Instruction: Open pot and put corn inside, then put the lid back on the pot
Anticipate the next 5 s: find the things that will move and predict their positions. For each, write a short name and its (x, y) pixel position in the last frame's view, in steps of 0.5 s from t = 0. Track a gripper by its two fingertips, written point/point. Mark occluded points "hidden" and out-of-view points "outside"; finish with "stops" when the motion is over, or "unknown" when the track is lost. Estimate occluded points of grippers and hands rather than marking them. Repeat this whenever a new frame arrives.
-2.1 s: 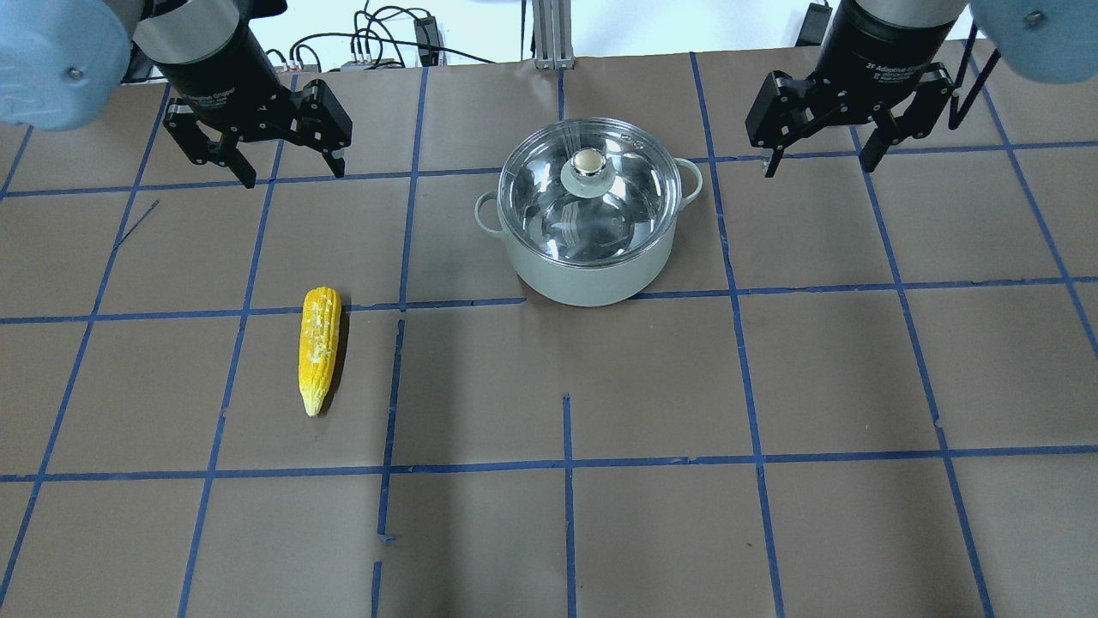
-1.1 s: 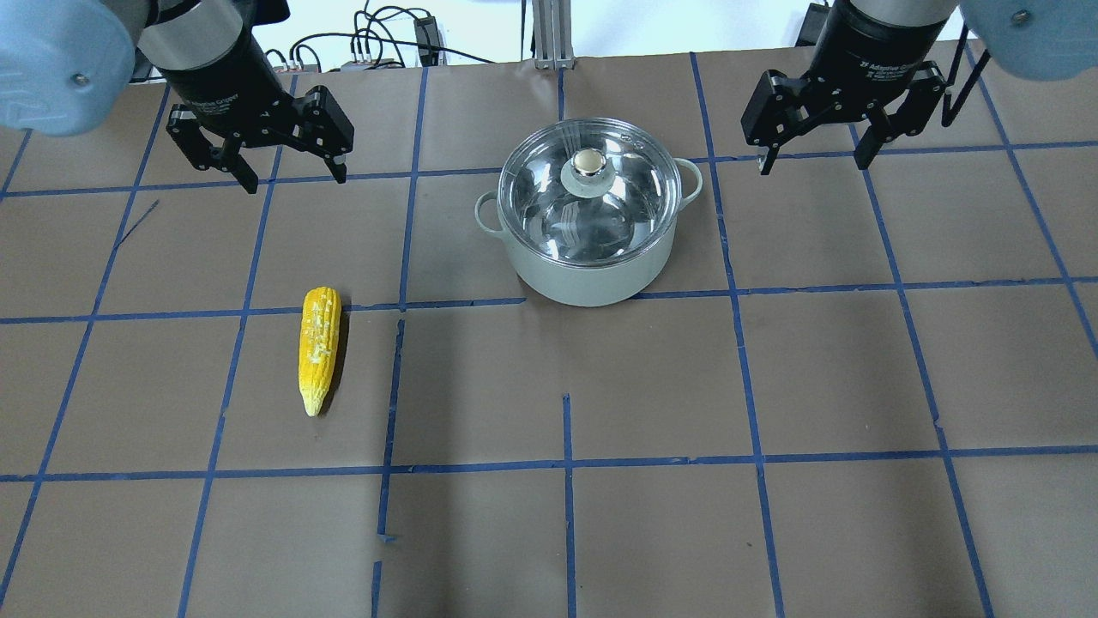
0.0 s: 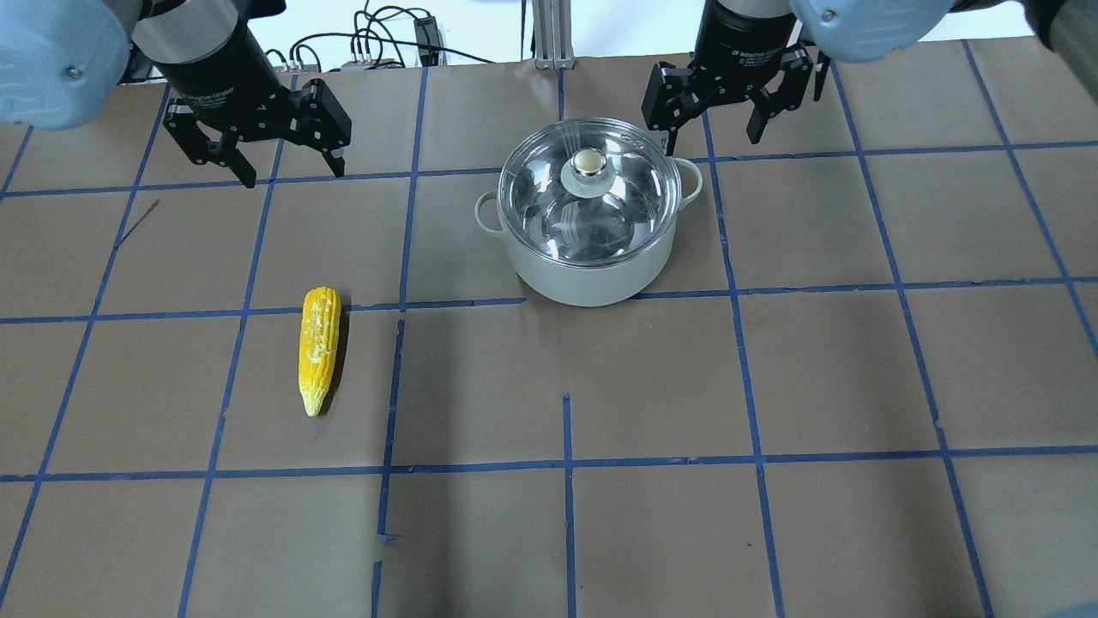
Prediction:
glass pot lid: (588, 189) (588, 189) (588, 189) (588, 189) (588, 189) (588, 189) (588, 189) (587, 189) (592, 181) (600, 168) (666, 137)
robot's left gripper: (257, 182)/(338, 171) (258, 183)/(339, 170) (260, 189)/(341, 177) (262, 186)/(343, 173) (260, 194)/(341, 181) (261, 194)/(342, 183) (265, 196)/(345, 184) (264, 200)/(344, 188) (250, 198)/(329, 189) (236, 195)/(314, 189) (254, 218)/(328, 214)
robot's right gripper: (671, 151)/(749, 141) (631, 157)/(704, 140) (600, 175)/(669, 158) (589, 174)/(661, 169) (563, 163)/(632, 163) (555, 165)/(623, 165) (555, 167)/(621, 166) (567, 175)/(607, 173) (571, 172)/(607, 169) (583, 148)/(621, 144) (645, 110)/(688, 105)

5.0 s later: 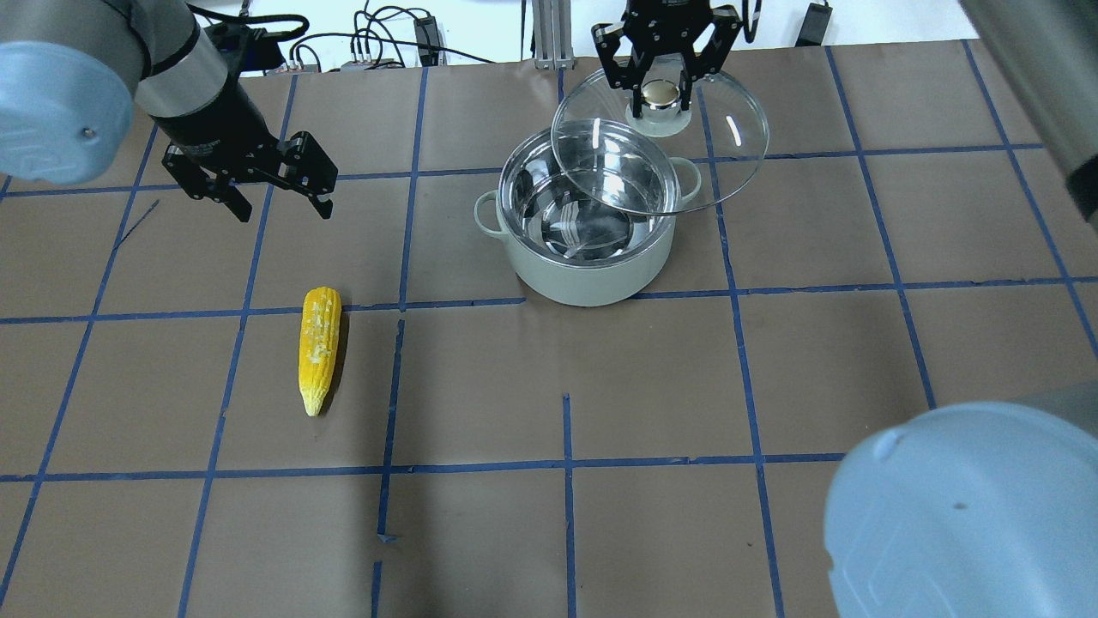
glass pot lid: (661, 139) (741, 116) (765, 136) (777, 172) (789, 208) (802, 243) (800, 242) (795, 237) (789, 232) (777, 243) (765, 241)
yellow corn cob: (319, 348) (319, 348) (319, 348) (319, 348) (319, 348) (319, 348) (304, 339) (330, 297) (371, 246) (454, 215) (525, 208)
robot's left gripper: (252, 217)/(326, 213) (265, 248)/(334, 244) (258, 275)/(321, 268) (275, 304)/(336, 293) (287, 325)/(345, 315) (297, 325)/(340, 318) (295, 308)/(309, 306) (287, 277)/(299, 275) (358, 208)/(371, 204) (442, 176)/(454, 169) (508, 175)/(519, 169)
robot's right gripper: (640, 113)/(682, 107) (733, 85)/(780, 76) (747, 109)/(794, 100) (750, 157)/(794, 149) (778, 203)/(823, 195) (788, 226)/(833, 219) (785, 222)/(832, 213) (774, 215)/(820, 205) (775, 215)/(821, 206) (764, 227)/(808, 218) (753, 226)/(795, 218)

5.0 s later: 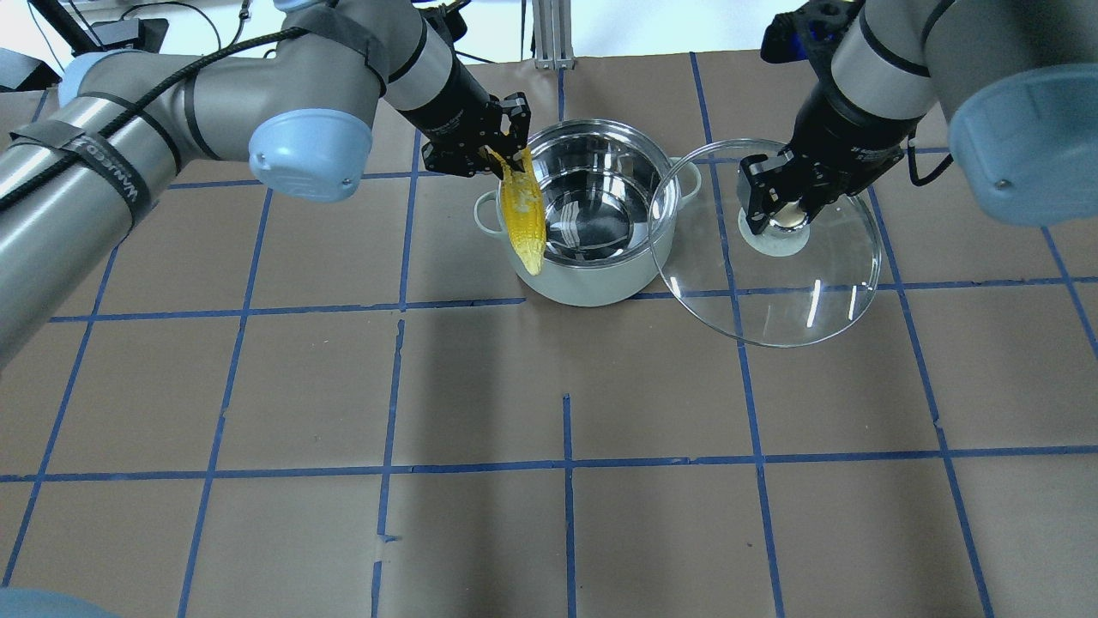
glass pot lid: (765, 242) (761, 228) (762, 226) (765, 225) (766, 225) (734, 214) (676, 197) (624, 182) (613, 184) (601, 185) (593, 189)
yellow corn cob: (523, 208) (546, 215) (555, 216) (563, 216) stops
robot's left gripper: (506, 174)/(517, 168) (532, 184)/(542, 179) (525, 189)/(559, 169) (489, 180)/(545, 150) (383, 178)/(444, 161) (266, 183)/(338, 173) (235, 184)/(313, 173) (218, 192)/(300, 183) (225, 214)/(308, 201) (234, 225)/(316, 211) (259, 225)/(341, 214)
robot's right gripper: (753, 227)/(796, 218) (746, 216)/(788, 208) (749, 202)/(792, 194) (754, 210)/(798, 202) (753, 207)/(797, 199) (729, 199)/(771, 191) (660, 167)/(701, 160) (606, 168)/(643, 164) (594, 179)/(630, 174) (588, 169)/(624, 166) (572, 173)/(608, 171)

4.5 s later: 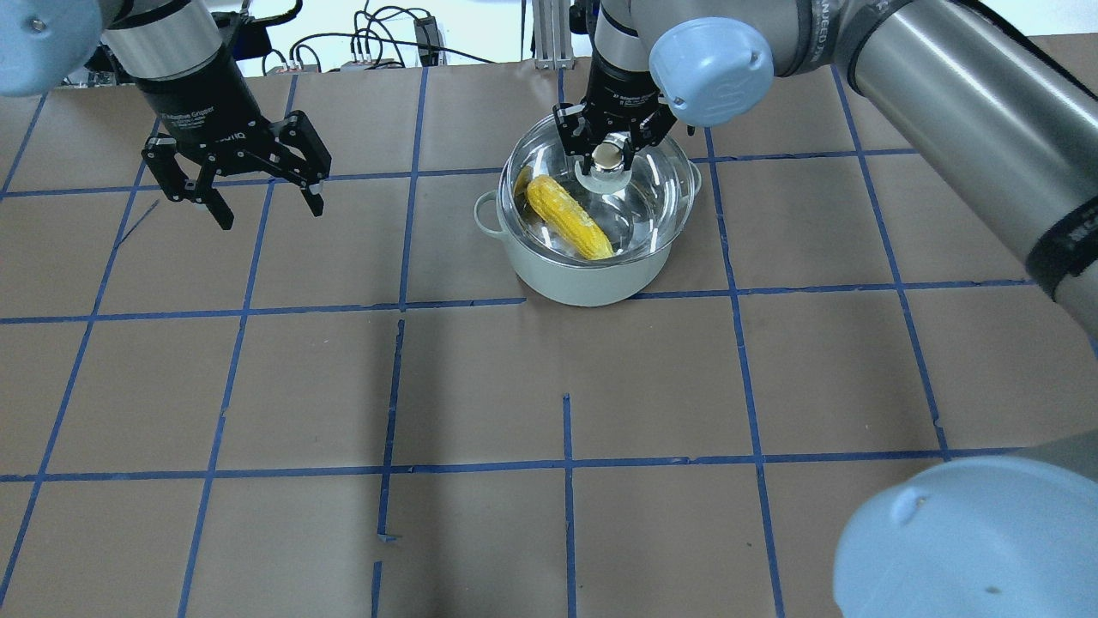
robot's left gripper: (235, 224)/(318, 211) (262, 226)/(344, 214) (267, 224)/(349, 214) (267, 221)/(348, 211) (268, 200)/(348, 188) (266, 175)/(346, 163) stops
robot's right gripper: (586, 170)/(622, 166) (571, 173)/(607, 171) (570, 179)/(606, 177) (570, 176)/(606, 174) (568, 169)/(604, 167) (573, 173)/(608, 169) (576, 173)/(612, 168) (562, 168)/(626, 162) (592, 144)/(659, 136) (676, 124)/(749, 111) (716, 192)/(795, 177)

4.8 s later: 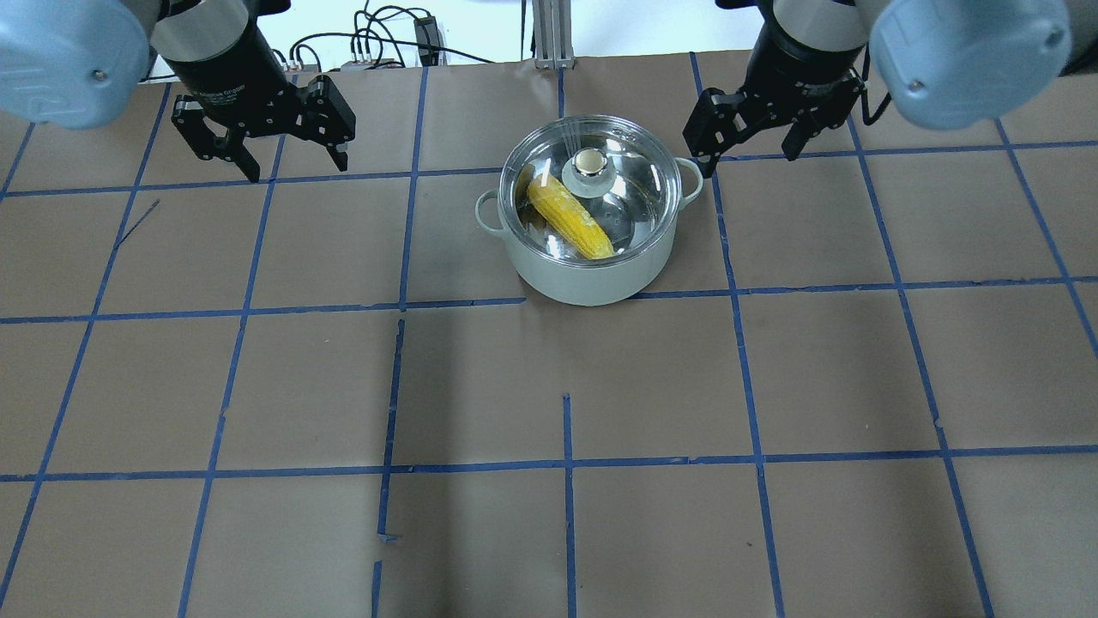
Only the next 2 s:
robot's right gripper: (704, 168)/(781, 154) (735, 203)/(816, 187) (761, 202)/(844, 182) (760, 187)/(845, 171) (767, 198)/(853, 180)

